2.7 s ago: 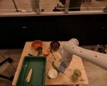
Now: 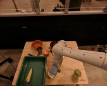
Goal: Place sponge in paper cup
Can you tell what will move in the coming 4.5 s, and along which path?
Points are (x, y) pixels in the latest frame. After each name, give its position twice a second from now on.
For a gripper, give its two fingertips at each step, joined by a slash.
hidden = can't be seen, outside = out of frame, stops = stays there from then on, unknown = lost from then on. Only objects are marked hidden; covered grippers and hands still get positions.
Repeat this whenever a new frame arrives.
blue sponge: (54, 69) (55, 69) (54, 69) (54, 70) (53, 71) (53, 73) (53, 73) stops
robot's right gripper: (56, 67)/(55, 66) (56, 66)/(55, 66) (56, 66)/(55, 66) (55, 67)/(54, 66) (54, 68)/(53, 68) (53, 69)/(52, 69) (53, 70)/(52, 70) (55, 71)/(50, 70) (59, 71)/(47, 69) (59, 71)/(46, 68)

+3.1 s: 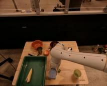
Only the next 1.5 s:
robot's right gripper: (53, 70)/(52, 70) (56, 71)/(49, 70) (59, 71)/(46, 68) (59, 71)/(46, 68)

